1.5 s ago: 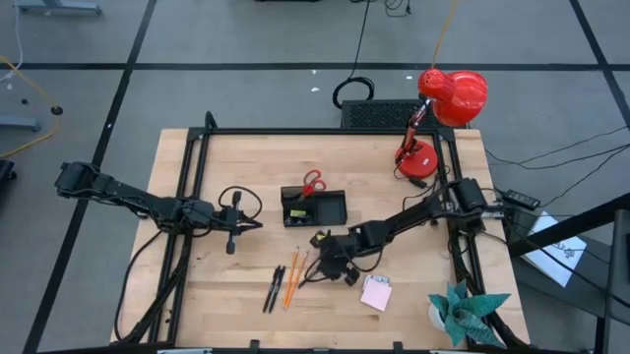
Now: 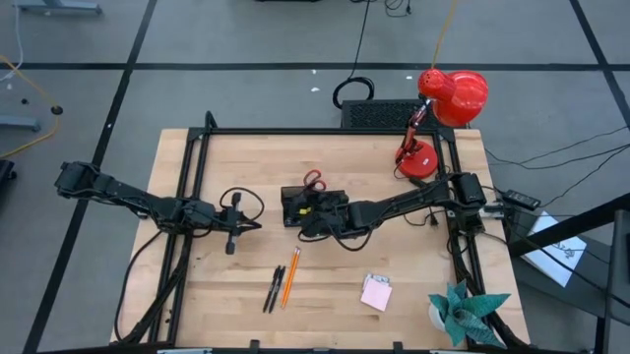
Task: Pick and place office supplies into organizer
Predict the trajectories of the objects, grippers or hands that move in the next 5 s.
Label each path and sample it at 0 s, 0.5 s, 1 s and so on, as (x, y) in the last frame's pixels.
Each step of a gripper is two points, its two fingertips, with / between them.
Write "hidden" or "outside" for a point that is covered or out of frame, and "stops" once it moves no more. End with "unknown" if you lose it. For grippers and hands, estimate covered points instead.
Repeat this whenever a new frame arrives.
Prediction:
robot's left gripper: (262, 226)/(262, 228) (262, 226)/(262, 227) (262, 226)/(262, 227) (262, 226)/(262, 227) (262, 226)/(262, 227) (262, 229)/(262, 230) (266, 236)/(266, 238) (277, 239)/(277, 240) (290, 232)/(290, 233) (289, 238)/(289, 239) (286, 241)/(286, 243)
robot's right gripper: (307, 190)/(306, 190) (306, 190)/(305, 191) (308, 194)/(305, 194) (306, 193)/(302, 193) (308, 180)/(306, 179) (319, 218)/(319, 218) (322, 215)/(322, 214) (325, 213)/(325, 213) (326, 213)/(326, 213) (326, 213)/(326, 213) (326, 228)/(326, 228)

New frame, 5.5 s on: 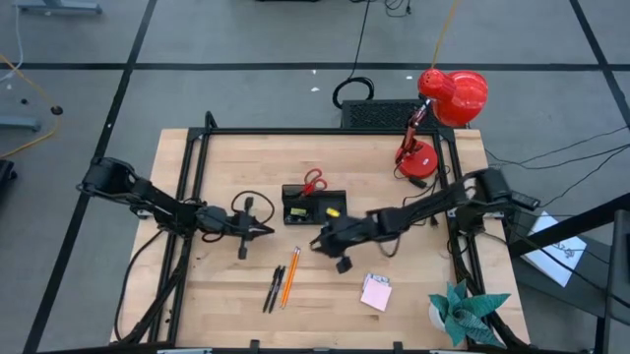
robot's left gripper: (275, 232)/(275, 233) (274, 232)/(274, 234) (274, 233)/(274, 234) (274, 232)/(274, 233) (273, 232)/(273, 233) (270, 248)/(269, 250) (278, 256)/(277, 257) (293, 242)/(284, 251) (293, 255)/(280, 258) (291, 256)/(280, 257) (288, 256)/(280, 256)
robot's right gripper: (312, 249)/(311, 243) (300, 256)/(299, 253) (304, 264)/(302, 261) (300, 265)/(296, 259) (300, 263)/(295, 257) (297, 264)/(294, 260) (311, 255)/(311, 254) (336, 242)/(335, 240) (335, 238)/(335, 237) stops

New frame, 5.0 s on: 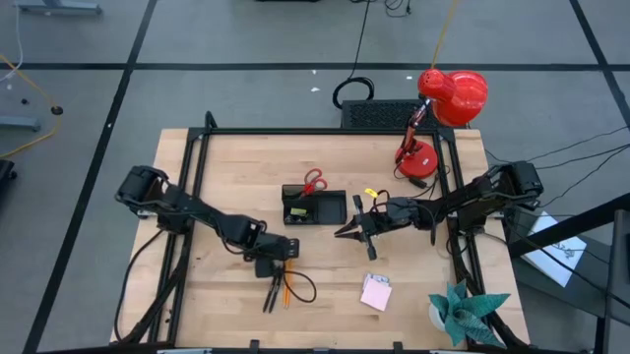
orange pencil: (286, 275) (286, 275) (286, 275) (286, 275) (286, 275) (284, 275) (285, 257) (288, 229) (291, 201) (287, 176) (282, 168)
orange pencil: (290, 278) (290, 278) (290, 278) (290, 278) (290, 278) (290, 278) (297, 278) (308, 279) (320, 279) stops
robot's left gripper: (288, 256)/(280, 256) (289, 256)/(280, 256) (290, 256)/(281, 256) (291, 258)/(281, 257) (286, 258)/(283, 258) (286, 255)/(284, 255) (290, 245)/(288, 245) (290, 225)/(288, 225) (288, 187)/(287, 187) (277, 156)/(276, 156) (271, 152)/(270, 152)

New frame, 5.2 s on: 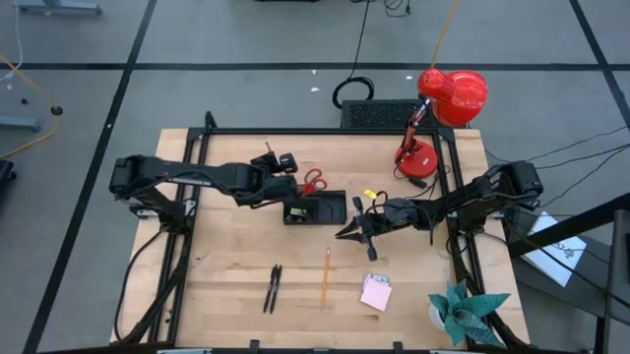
orange pencil: (282, 169) (284, 171) (286, 174) (289, 178) (290, 183) stops
robot's left gripper: (271, 151)/(270, 152) (281, 155)/(279, 155) (282, 161)/(281, 161) (288, 165)/(287, 165) (290, 172)/(290, 172) (289, 176)/(289, 176) (294, 183)/(294, 183) (296, 184)/(296, 184) (288, 177)/(288, 177) (265, 193)/(265, 193) (254, 216)/(254, 216)
robot's right gripper: (336, 237)/(335, 236) (335, 235)/(335, 234) (335, 232)/(335, 230) (335, 232)/(335, 231) (335, 232)/(335, 231) (335, 232)/(335, 231) (333, 218)/(333, 216) (335, 204)/(336, 194) (340, 202)/(341, 186) (332, 193)/(334, 175) (324, 182)/(324, 164)

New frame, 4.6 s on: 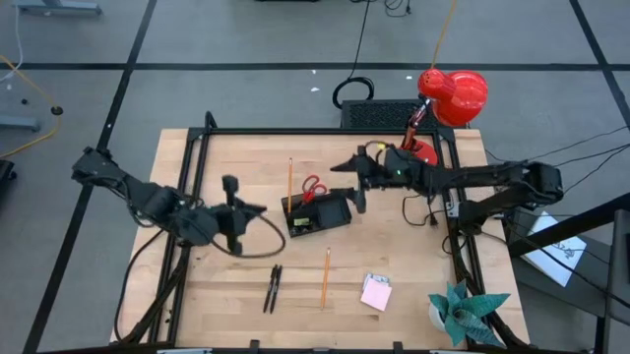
robot's left gripper: (267, 205)/(267, 205) (247, 215)/(247, 215) (254, 224)/(253, 226) stops
robot's right gripper: (330, 189)/(331, 170) (322, 180)/(322, 162) (299, 156)/(301, 142) (296, 153)/(301, 143) (292, 165)/(298, 153) (291, 169)/(296, 158) (287, 169)/(292, 158) (286, 171)/(289, 163) (286, 167)/(286, 166) (286, 172)/(288, 166) (284, 171)/(289, 161)

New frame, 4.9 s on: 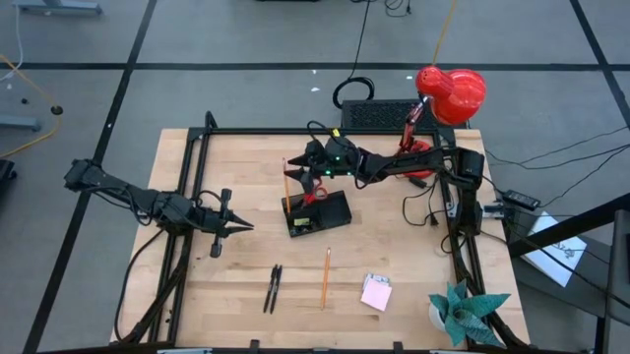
orange pencil: (286, 185) (287, 185) (287, 185) (290, 181) hidden hidden hidden (314, 189) (312, 188) stops
robot's right gripper: (285, 172)/(289, 162) (283, 168)/(289, 158) (279, 172)/(284, 162) (278, 171)/(278, 170) (277, 175)/(277, 174) (279, 172)/(280, 172) (296, 167)/(296, 166) (314, 169)/(314, 169) (317, 171)/(317, 171) (308, 173)/(309, 172) (308, 169)/(309, 169)

